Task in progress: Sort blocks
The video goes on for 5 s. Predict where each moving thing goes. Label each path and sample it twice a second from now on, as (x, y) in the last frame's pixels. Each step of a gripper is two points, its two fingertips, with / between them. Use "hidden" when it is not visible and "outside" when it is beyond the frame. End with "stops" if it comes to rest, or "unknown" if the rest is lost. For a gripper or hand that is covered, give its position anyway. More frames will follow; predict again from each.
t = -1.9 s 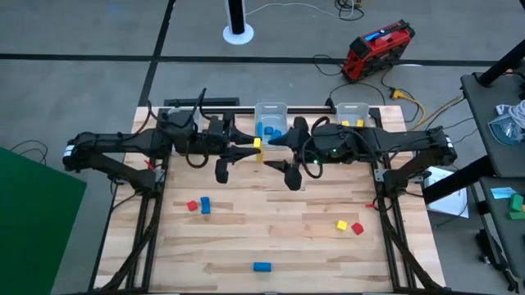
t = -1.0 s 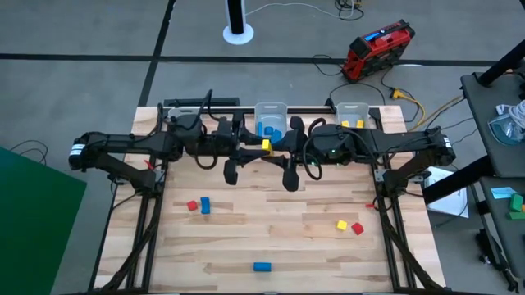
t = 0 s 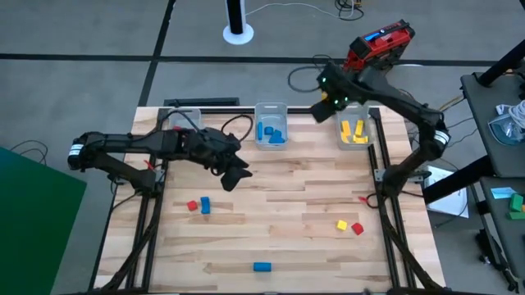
long yellow block: (326, 98) (346, 111) (351, 127) (349, 134) hidden (349, 134) stops
left gripper: (253, 175)/(249, 166) (251, 174)/(247, 165) (249, 174)/(245, 165) (249, 176)/(244, 167) (244, 192)/(242, 182) (238, 221)/(238, 209) (237, 243)/(237, 228) (246, 261)/(245, 244) (256, 271)/(255, 254) (261, 275)/(262, 257) (262, 275)/(263, 258)
right gripper: (325, 102)/(328, 93) (342, 113)/(349, 109) (347, 120)/(361, 116) (342, 124)/(357, 116) (329, 139)/(341, 127) (312, 166)/(318, 150) (308, 194)/(311, 181) (304, 217)/(309, 204) (305, 232)/(312, 219) stops

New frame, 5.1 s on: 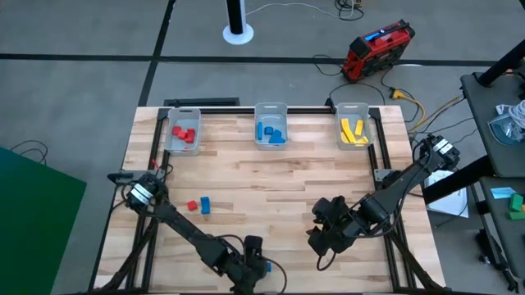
blue cylinder block: (262, 266) (262, 266) hidden (262, 223) (263, 217) (269, 210) (272, 207) hidden hidden hidden hidden
left gripper: (262, 275)/(263, 258) (262, 271)/(262, 261) (258, 264)/(259, 254) (262, 228)/(260, 217) (264, 222)/(262, 211) (269, 216)/(266, 205) (272, 214)/(268, 202) (268, 215)/(263, 201) (265, 216)/(258, 200) (259, 209)/(251, 194) (253, 197)/(244, 184)
right gripper: (307, 232)/(313, 220) (307, 232)/(313, 220) (304, 230)/(312, 220) (278, 225)/(284, 216) (271, 215)/(276, 205) (271, 214)/(274, 204) (274, 206)/(273, 198) (281, 176)/(281, 168) (288, 146)/(289, 138) (284, 129)/(287, 121) (274, 119)/(279, 112)

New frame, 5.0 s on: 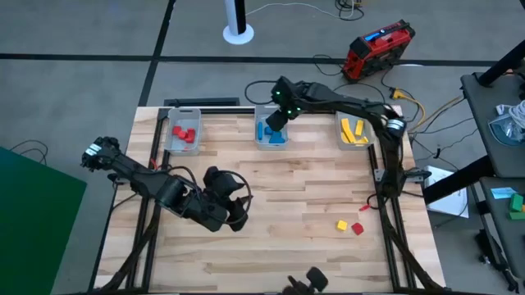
left gripper: (253, 197)/(244, 184) (247, 201)/(237, 190) (240, 210)/(231, 198) (228, 220)/(220, 206) (211, 222)/(207, 205) (202, 218)/(198, 201) (193, 213)/(190, 197) (193, 213)/(190, 196) (194, 213)/(191, 197) (194, 213)/(191, 198) (195, 209)/(191, 201)
right gripper: (274, 119)/(279, 112) (270, 119)/(280, 112) (274, 120)/(287, 113) (295, 128)/(305, 119) (315, 140)/(324, 128) (309, 142)/(317, 130) (302, 145)/(310, 132) (299, 147)/(307, 134) stops

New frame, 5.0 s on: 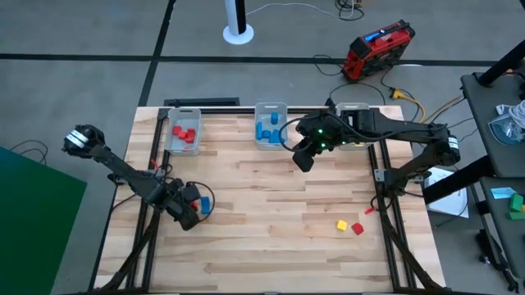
red cube: (193, 205) (194, 190) hidden hidden (187, 130) (190, 132) (190, 132) hidden hidden hidden hidden
left gripper: (195, 209)/(191, 201) (196, 194)/(192, 186) (195, 148)/(189, 142) (190, 123)/(182, 120) (191, 126)/(181, 124) (198, 120)/(181, 116) (211, 122)/(199, 114) (222, 147)/(217, 135) (224, 152)/(221, 139) stops
right gripper: (299, 147)/(306, 134) (299, 147)/(306, 134) (298, 147)/(305, 134) (298, 147)/(305, 134) (298, 147)/(305, 134) (300, 150)/(307, 137) (315, 169)/(320, 156) (334, 204)/(334, 190) (340, 225)/(339, 210) (340, 231)/(339, 215) (340, 231)/(338, 218)

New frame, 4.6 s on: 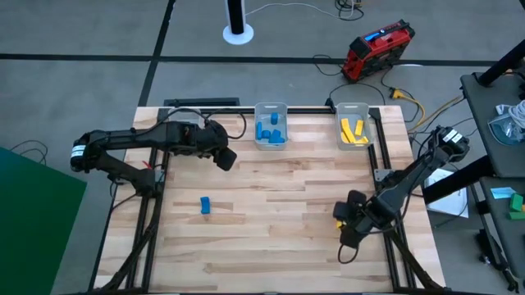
yellow cube: (341, 225) (340, 226) (339, 226) (337, 225) (334, 221) hidden hidden hidden (345, 119) hidden hidden
left gripper: (224, 152)/(221, 139) (224, 152)/(221, 139) (225, 151)/(221, 139) (226, 151)/(223, 138) (227, 151)/(223, 138) (227, 151)/(224, 138) (227, 151)/(224, 138) (227, 150)/(224, 138) (227, 151)/(225, 139) (221, 163)/(223, 151) (209, 187)/(216, 178)
right gripper: (340, 231)/(339, 216) (340, 231)/(338, 219) (340, 231)/(338, 221) (338, 230)/(336, 220) (328, 201)/(328, 192) (327, 145)/(331, 137) (341, 115)/(347, 109) (342, 115)/(351, 108) (339, 118)/(352, 110) (334, 126)/(345, 116) (327, 135)/(337, 125)

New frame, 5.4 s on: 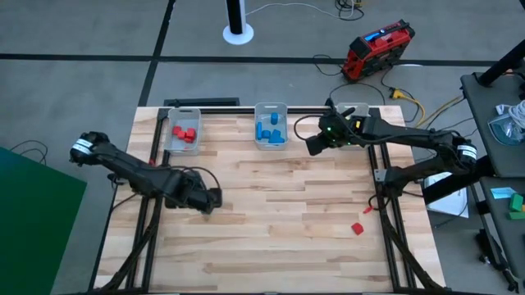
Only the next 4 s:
blue arch block: (205, 205) (205, 205) hidden hidden hidden hidden (256, 127) (262, 121) (267, 115)
left gripper: (200, 206)/(211, 199) (199, 207)/(212, 202) (199, 207)/(212, 204) (200, 207)/(211, 205) (204, 207)/(213, 206) (223, 196)/(232, 195) (246, 143)/(254, 138) (257, 124)/(266, 119) (262, 117)/(272, 113)

